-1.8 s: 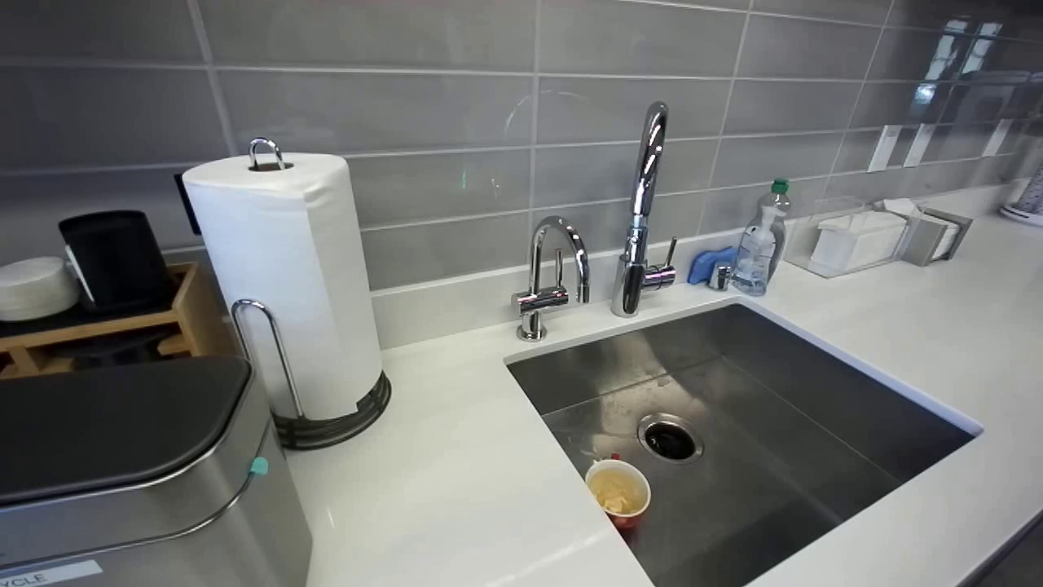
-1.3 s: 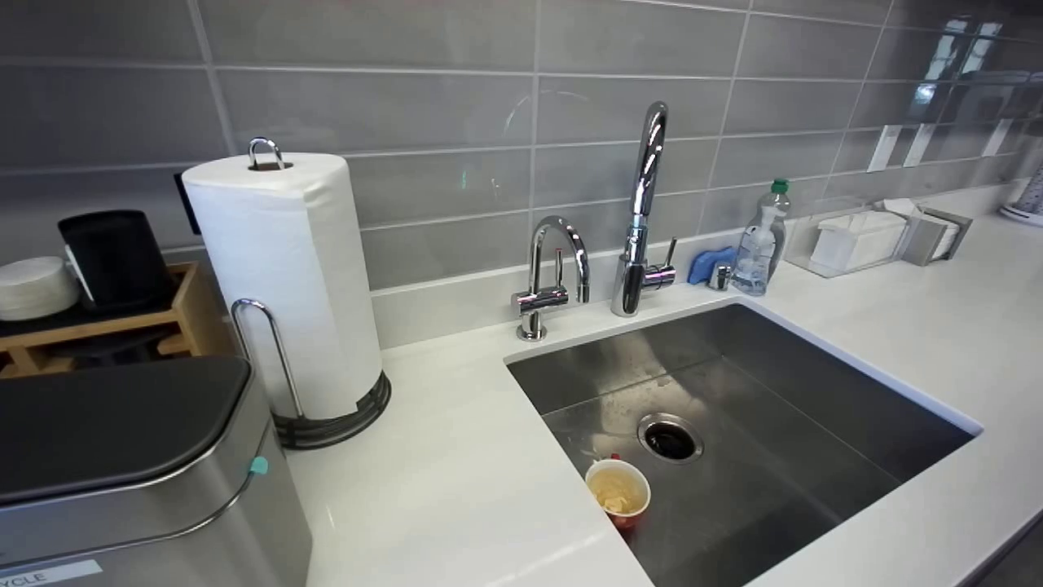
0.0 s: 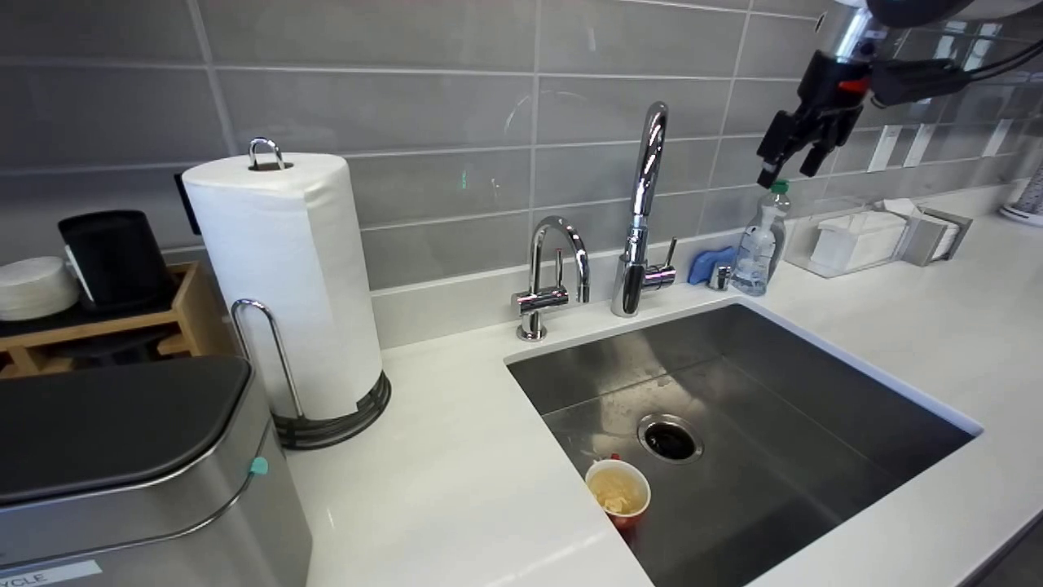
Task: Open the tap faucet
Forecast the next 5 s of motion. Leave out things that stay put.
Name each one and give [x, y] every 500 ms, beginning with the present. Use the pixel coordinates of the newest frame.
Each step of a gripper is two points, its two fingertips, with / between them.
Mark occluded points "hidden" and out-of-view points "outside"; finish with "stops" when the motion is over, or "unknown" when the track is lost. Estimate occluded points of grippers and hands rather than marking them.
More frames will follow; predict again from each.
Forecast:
gripper: [806, 173]/[766, 184] [793, 179]/[754, 189] [781, 193]/[742, 203] [741, 211]/[703, 217] [712, 226]/[681, 231] [692, 237]/[675, 240] [684, 240]/[670, 242] [675, 243]/[669, 244] stops

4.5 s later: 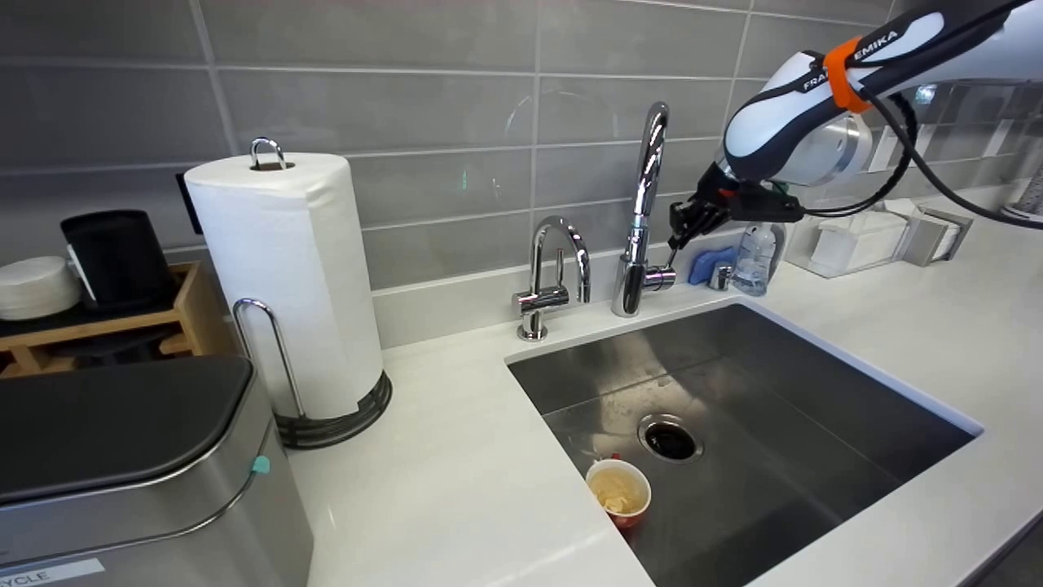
gripper: [678, 245]/[673, 245] [680, 248]/[676, 247] [681, 249]/[677, 248] [681, 249]/[677, 248] [681, 248]/[677, 248] [680, 247]/[676, 247] [678, 245]/[674, 245] [675, 243]/[671, 244] [672, 242]/[669, 243] [675, 233]/[666, 238] [716, 234]/[689, 241]

